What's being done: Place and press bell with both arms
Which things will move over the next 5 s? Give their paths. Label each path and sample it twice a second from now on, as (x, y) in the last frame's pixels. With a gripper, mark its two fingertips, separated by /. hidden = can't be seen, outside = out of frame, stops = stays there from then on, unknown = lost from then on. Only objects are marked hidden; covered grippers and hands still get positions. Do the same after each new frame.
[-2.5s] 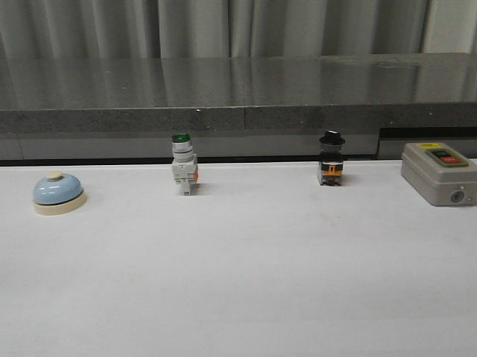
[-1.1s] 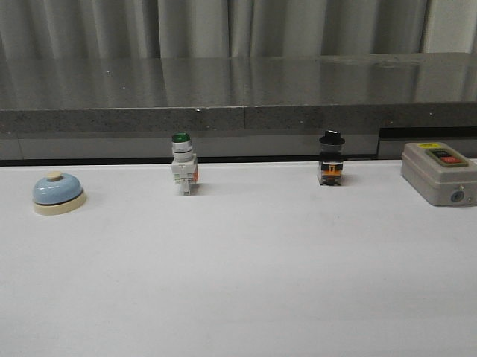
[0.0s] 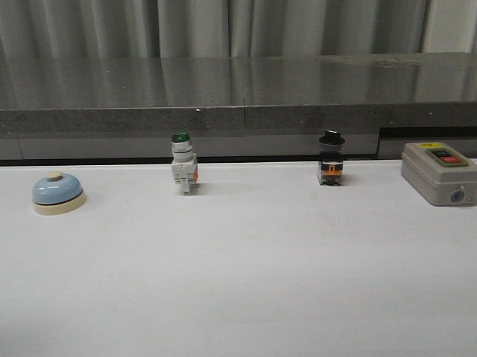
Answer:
blue bell with cream base: (59, 194) (59, 194) (59, 194) (59, 194) (57, 184) (56, 175) (54, 165) (129, 169) (203, 173) (250, 186) (256, 213)
robot's left gripper: outside outside (6, 95)/(58, 98) (29, 155)/(76, 158) (37, 191)/(82, 196) (42, 200)/(77, 203) (41, 175)/(73, 178) (108, 120)/(142, 126) (208, 145)/(241, 155) (243, 183)/(274, 196) (243, 212)/(274, 227)

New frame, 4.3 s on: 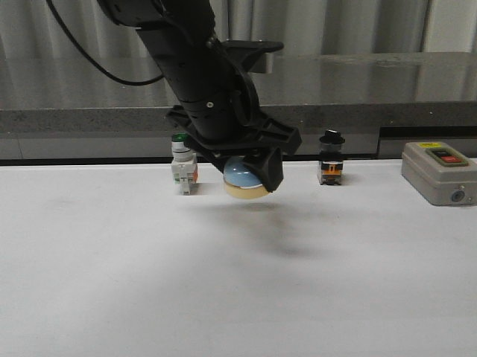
blue bell with cream base: (247, 176) (254, 202) (257, 213) stops
robot's left gripper: (235, 173)/(267, 184) (240, 207)/(271, 222) (240, 214)/(279, 233) (239, 181)/(286, 202) (191, 103)/(240, 115) outside/(49, 73) outside outside outside outside outside

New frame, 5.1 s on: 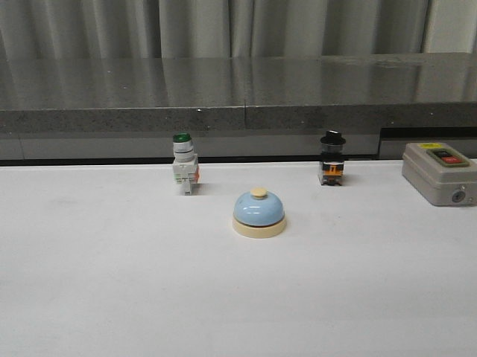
robot's right gripper: outside outside outside outside outside outside outside (446, 98)/(446, 98) (307, 143)/(307, 143) (267, 166)/(267, 166) (263, 172)/(263, 172)

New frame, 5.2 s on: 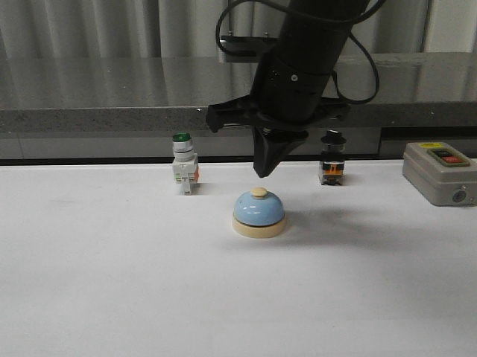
robot's right gripper: (262, 172)/(262, 172) (262, 172)/(262, 172) (260, 191)/(260, 191) (258, 178)/(258, 178) (304, 103)/(304, 103) (451, 85)/(451, 85) outside outside outside outside outside

